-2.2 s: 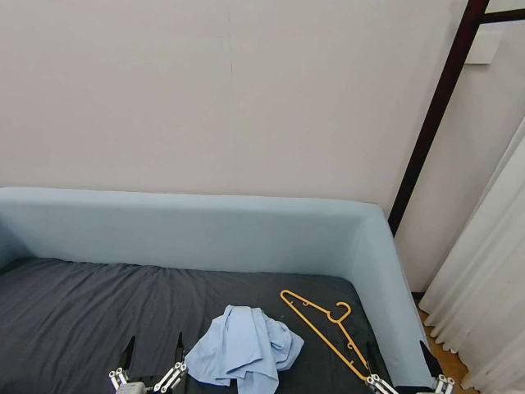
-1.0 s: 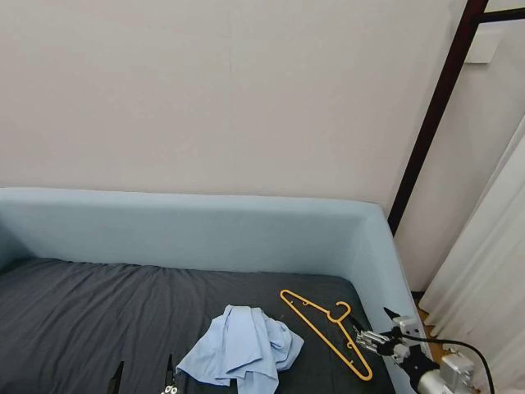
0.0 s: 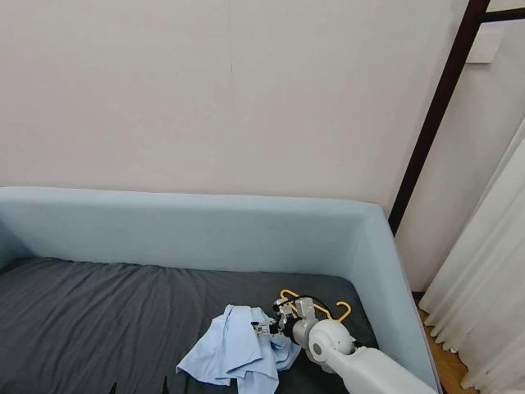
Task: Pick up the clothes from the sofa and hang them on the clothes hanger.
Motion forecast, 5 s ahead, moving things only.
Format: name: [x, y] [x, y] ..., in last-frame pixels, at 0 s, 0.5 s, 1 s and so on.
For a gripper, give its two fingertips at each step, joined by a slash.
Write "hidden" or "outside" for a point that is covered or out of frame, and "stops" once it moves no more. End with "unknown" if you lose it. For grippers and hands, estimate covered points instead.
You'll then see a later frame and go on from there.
light blue shirt: [243, 348] [243, 348] [243, 348] [243, 340] [242, 294] [241, 249] [241, 271] [248, 310] [256, 338] stops
robot's left gripper: [116, 387]/[163, 380] [113, 389]/[160, 381] [111, 389]/[158, 380] [112, 392]/[159, 383] [112, 387]/[158, 377] [112, 384]/[159, 375] [107, 387]/[154, 377] [110, 389]/[156, 379] [113, 390]/[158, 380] [106, 389]/[152, 378] [100, 390]/[147, 379]
robot's right gripper: [277, 314]/[254, 321] [269, 325]/[252, 329] [261, 328]/[258, 329] [258, 322]/[258, 322] [259, 248]/[258, 248] [247, 170]/[247, 170] [253, 181]/[253, 182] [261, 383]/[261, 383] outside [307, 345]/[295, 360] [272, 277]/[251, 293]

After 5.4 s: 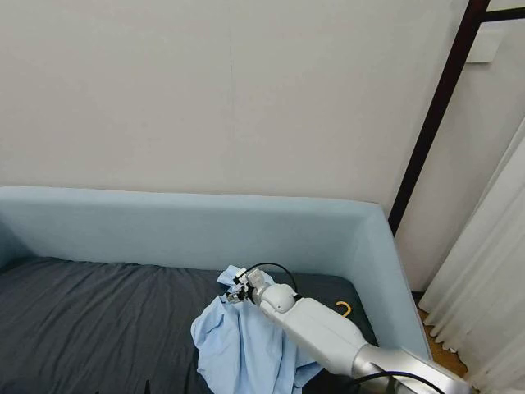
light blue shirt: [254, 338] [254, 338] [254, 338] [251, 337] [228, 315] [193, 279] [198, 297] [250, 337] [271, 341] stops
robot's left gripper: outside/[145, 384] outside/[144, 386] outside/[144, 386] outside/[144, 385] [93, 392]/[140, 380] [91, 389]/[138, 375] [97, 389]/[143, 375] [108, 391]/[153, 379] [113, 392]/[158, 382] [114, 389]/[159, 379] [111, 385]/[156, 375]
robot's right gripper: [249, 275]/[229, 290] [251, 294]/[235, 306] [246, 301]/[240, 306] [242, 300]/[242, 300] [228, 245]/[228, 245] [177, 186]/[177, 186] [239, 229]/[239, 229] [336, 333]/[336, 333] [357, 326]/[354, 327] [373, 315]/[357, 327] [362, 344]/[340, 366]

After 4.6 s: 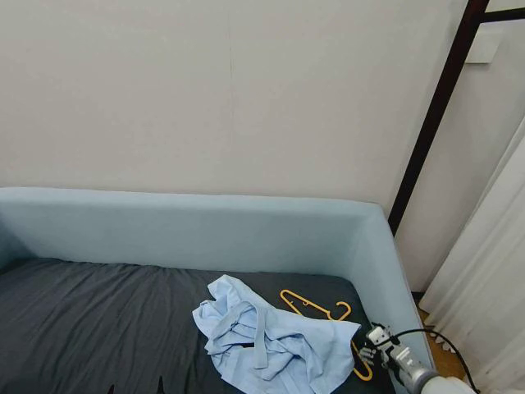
robot's left gripper: [113, 389]/[157, 380] [112, 384]/[156, 374] [108, 387]/[153, 379] [103, 391]/[149, 382] [99, 391]/[144, 381] [102, 387]/[146, 377] [104, 386]/[149, 376] [104, 386]/[148, 376] [114, 356]/[154, 353] [135, 328]/[167, 332] [188, 318]/[211, 326]
robot's right gripper: [373, 332]/[354, 349] [352, 341]/[329, 362] [300, 342]/[276, 362] [278, 335]/[254, 353] [272, 346]/[249, 364] [285, 346]/[265, 364] [284, 351]/[274, 360] [276, 354]/[276, 354] [279, 339]/[279, 339] [274, 324]/[274, 324] [289, 323]/[289, 323]

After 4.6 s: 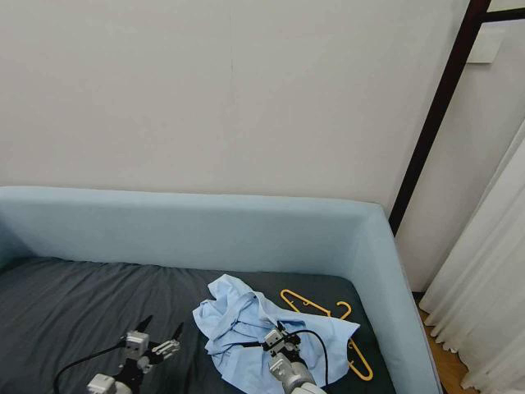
light blue shirt: [272, 339] [272, 339] [272, 339] [272, 339] [272, 339] [268, 328] [253, 281] [241, 237] [247, 235] [255, 254] [246, 315]
robot's left gripper: [143, 322]/[174, 327] [192, 318]/[216, 326] [213, 329]/[232, 336] [220, 330]/[230, 334] [224, 333]/[224, 333] [206, 291]/[206, 291] [188, 225]/[188, 225] [190, 152]/[190, 152] [181, 175]/[181, 175] [189, 152]/[189, 152] [186, 227]/[186, 227]
robot's right gripper: [276, 324]/[276, 324] [293, 324]/[293, 324] [305, 326]/[305, 326] [305, 326]/[305, 326] [306, 327]/[306, 327] [302, 298]/[301, 298] [308, 225]/[308, 225] [305, 164]/[305, 164] [298, 171]/[298, 171] [330, 166]/[330, 166] [286, 240]/[286, 240]

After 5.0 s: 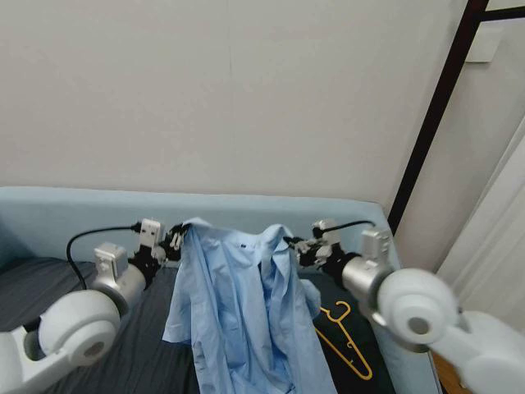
light blue shirt: [246, 315] [246, 329] [247, 340] stops
orange clothes hanger: [328, 330] [328, 330] [328, 330] [328, 330] [328, 330] [328, 330] [328, 330] [331, 318] [331, 297] [327, 286] [301, 312]
robot's left gripper: [186, 227]/[186, 227] [205, 272]/[205, 272] [211, 284]/[211, 284] [216, 281]/[217, 281] [214, 285]/[214, 285] [211, 287]/[211, 287] [210, 286]/[210, 286] [209, 287]/[209, 287] [207, 288]/[208, 288] [208, 283]/[208, 283] [212, 283]/[212, 283]
robot's right gripper: [286, 240]/[286, 240] [284, 291]/[284, 291] [291, 292]/[288, 293] [328, 289]/[312, 294] [343, 313]/[323, 323] [348, 322]/[334, 328] [346, 330]/[344, 331] [344, 326]/[344, 326] [348, 288]/[348, 288] [351, 285]/[350, 286] [332, 310]/[332, 311]

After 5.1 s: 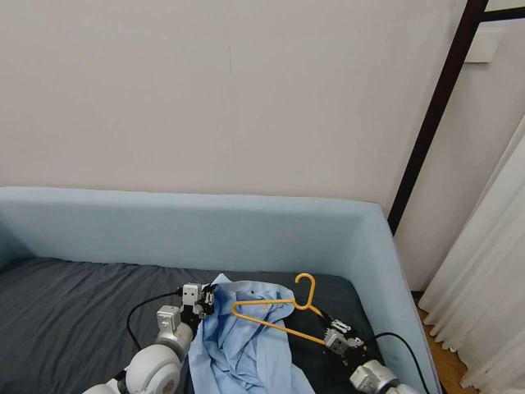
light blue shirt: [246, 341] [247, 340] [247, 337] [243, 334] [239, 331] [235, 327] [236, 325] [237, 325] [238, 326] stops
orange clothes hanger: [295, 317] [276, 300] [263, 299] [255, 291] [246, 284] [242, 276] [249, 272] [255, 273] [260, 274] stops
robot's left gripper: [212, 284]/[213, 284] [214, 291]/[214, 291] [221, 279]/[221, 279] [228, 281]/[229, 281] [227, 291]/[227, 291] [215, 297]/[228, 302] [195, 239]/[221, 260] [213, 230]/[229, 253] [226, 246]/[232, 273] [240, 262]/[242, 277] [240, 273]/[240, 274]
robot's right gripper: [327, 312]/[327, 313] [299, 301]/[298, 302] [288, 299]/[287, 300] [271, 289]/[270, 290] [255, 288]/[255, 289] [261, 272]/[260, 273] [270, 268]/[269, 269] [274, 267]/[273, 268] stops

